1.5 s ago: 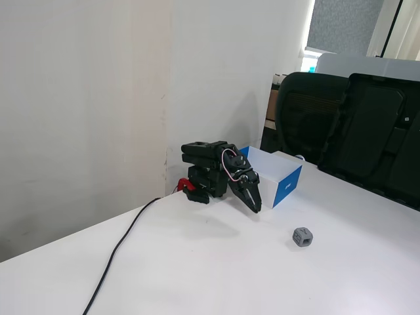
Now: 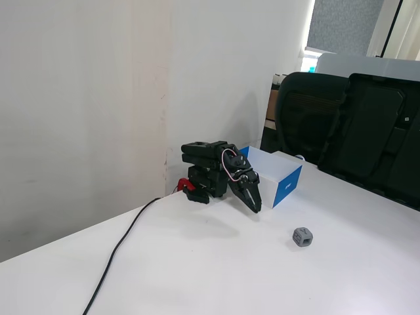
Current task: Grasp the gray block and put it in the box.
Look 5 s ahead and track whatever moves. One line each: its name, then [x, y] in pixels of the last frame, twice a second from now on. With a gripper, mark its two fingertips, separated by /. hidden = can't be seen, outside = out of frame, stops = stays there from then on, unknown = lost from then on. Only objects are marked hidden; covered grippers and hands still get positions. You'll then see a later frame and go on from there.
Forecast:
black robot gripper: [257, 213]/[260, 211] [257, 213]/[260, 211] [257, 213]/[260, 211] [249, 212]/[253, 210] [253, 202]/[264, 199] [260, 203]/[279, 199] [273, 211]/[294, 207] [287, 217]/[310, 212] [290, 221]/[315, 219] [293, 223]/[314, 226] [292, 226]/[312, 231]

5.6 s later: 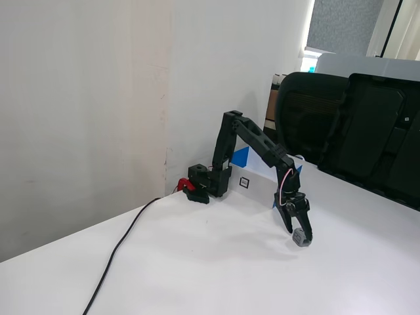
gray block: [303, 237] [304, 239] [301, 236] [295, 228] [297, 208] [292, 184] [286, 160] [275, 154] [262, 154] [263, 164] [267, 176]
black robot gripper: [291, 233]/[310, 240] [297, 240]/[312, 245] [297, 234]/[308, 240] [291, 226]/[302, 232] [292, 206]/[306, 211] [287, 184]/[299, 186] [281, 161]/[292, 161] [271, 156]/[280, 154] [260, 157]/[267, 154] stops

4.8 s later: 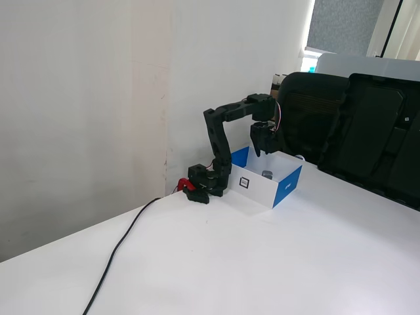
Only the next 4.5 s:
black robot gripper: [259, 157]/[267, 154] [264, 157]/[268, 155] [272, 167]/[276, 166] [281, 178]/[284, 177] [284, 188]/[288, 187] [277, 197]/[281, 195] [268, 207]/[271, 205] [264, 212]/[267, 210] stops

